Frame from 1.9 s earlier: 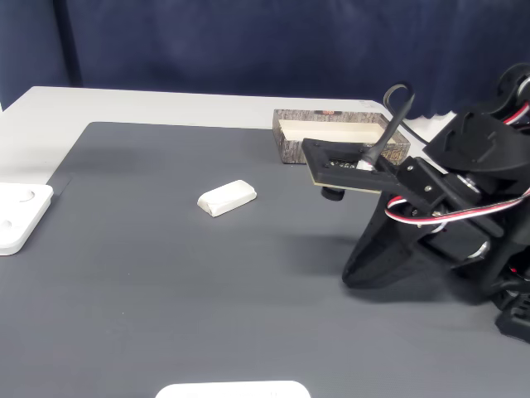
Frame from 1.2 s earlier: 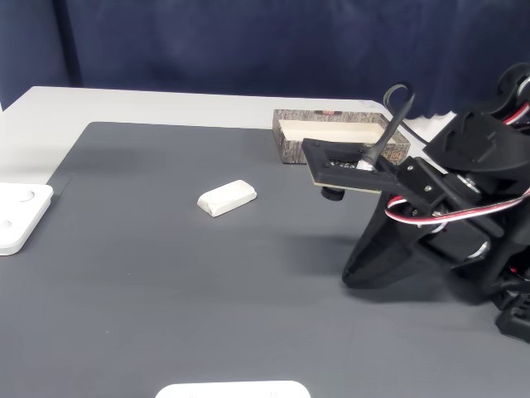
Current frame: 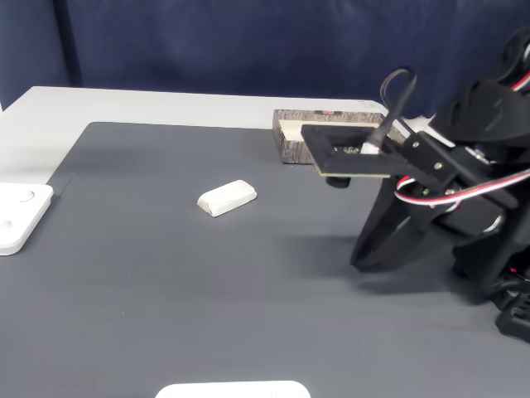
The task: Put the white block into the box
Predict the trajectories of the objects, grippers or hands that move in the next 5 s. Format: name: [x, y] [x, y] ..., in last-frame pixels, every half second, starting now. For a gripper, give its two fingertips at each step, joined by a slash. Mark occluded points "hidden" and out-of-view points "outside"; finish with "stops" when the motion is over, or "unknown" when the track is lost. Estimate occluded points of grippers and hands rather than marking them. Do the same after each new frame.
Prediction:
gripper: [359, 275]/[359, 275] [366, 244]/[366, 244] [330, 170]/[330, 169] [320, 149]/[320, 149] [290, 111]/[290, 111] [281, 112]/[282, 112] [254, 110]/[254, 110] [233, 101]/[234, 101] [231, 101]/[231, 101] [234, 113]/[235, 113] [231, 124]/[232, 124]

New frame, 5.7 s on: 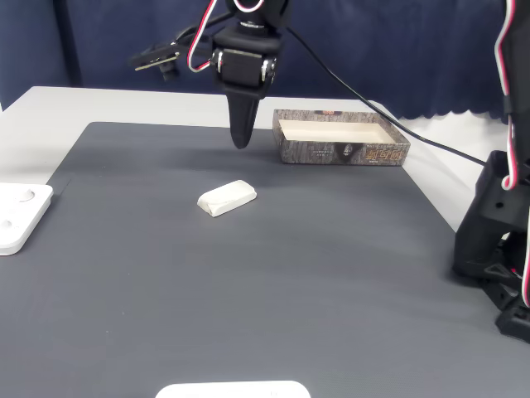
gripper: [227, 143]/[227, 143] [226, 153]/[226, 152] [222, 157]/[222, 157] [233, 173]/[233, 173] [220, 168]/[220, 168] [211, 172]/[212, 172] [209, 171]/[210, 171] [209, 170]/[210, 170] [209, 174]/[210, 174] [209, 174]/[209, 174] [216, 174]/[225, 177]

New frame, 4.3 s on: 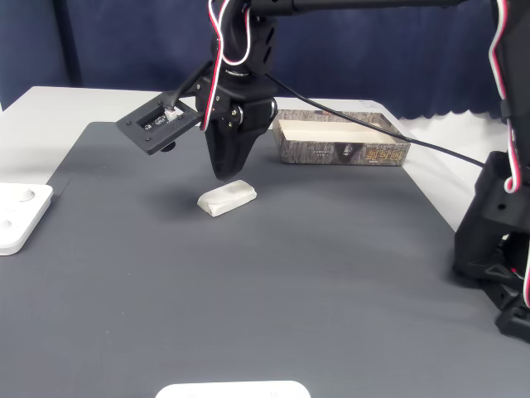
gripper: [209, 174]/[209, 174] [214, 174]/[215, 174] [218, 174]/[239, 179] [208, 169]/[237, 178] [208, 168]/[251, 182] [210, 174]/[258, 188] [206, 176]/[254, 190] [199, 176]/[246, 191] [194, 175]/[240, 191] [195, 180]/[241, 196] [195, 182]/[226, 191]

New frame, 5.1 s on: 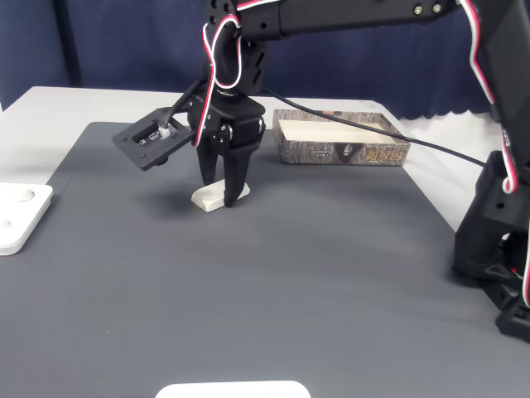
white block: [220, 195] [222, 194] [223, 194] [232, 179] [253, 158] [305, 113] [355, 98] [365, 111] [344, 120] [335, 126] [331, 132]
gripper: [198, 184]/[224, 191] [203, 185]/[220, 188] [203, 185]/[220, 188] [211, 172]/[228, 175] [229, 153]/[247, 156] [266, 121]/[283, 126] [338, 81]/[353, 89] [358, 94]/[367, 101] [330, 109]/[338, 116] [314, 114]/[322, 120] [312, 118]/[320, 125]

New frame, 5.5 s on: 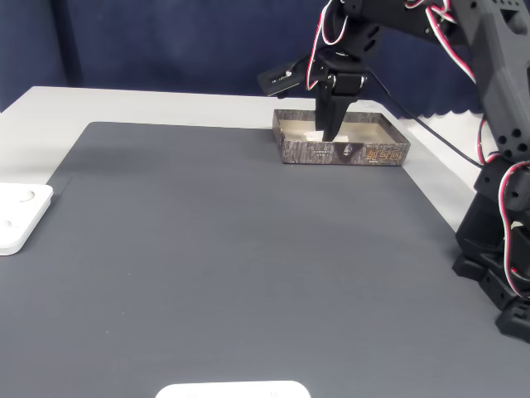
gripper: [313, 128]/[321, 134] [313, 127]/[323, 135] [313, 127]/[332, 141] [323, 92]/[341, 109] [322, 81]/[345, 94] [311, 112]/[315, 112] [307, 181]/[307, 181] [325, 246]/[325, 246] [332, 280]/[332, 280] [341, 283]/[341, 283] [352, 290]/[352, 290]

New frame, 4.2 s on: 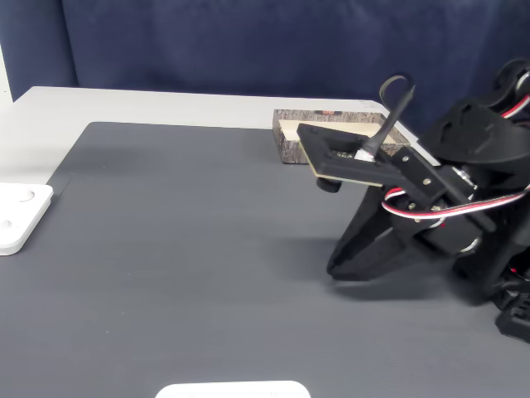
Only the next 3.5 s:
gripper: [336, 279]/[336, 279] [346, 286]/[346, 286] [353, 291]/[353, 291] [353, 291]/[353, 291] [357, 299]/[357, 299] [353, 290]/[353, 290] stops

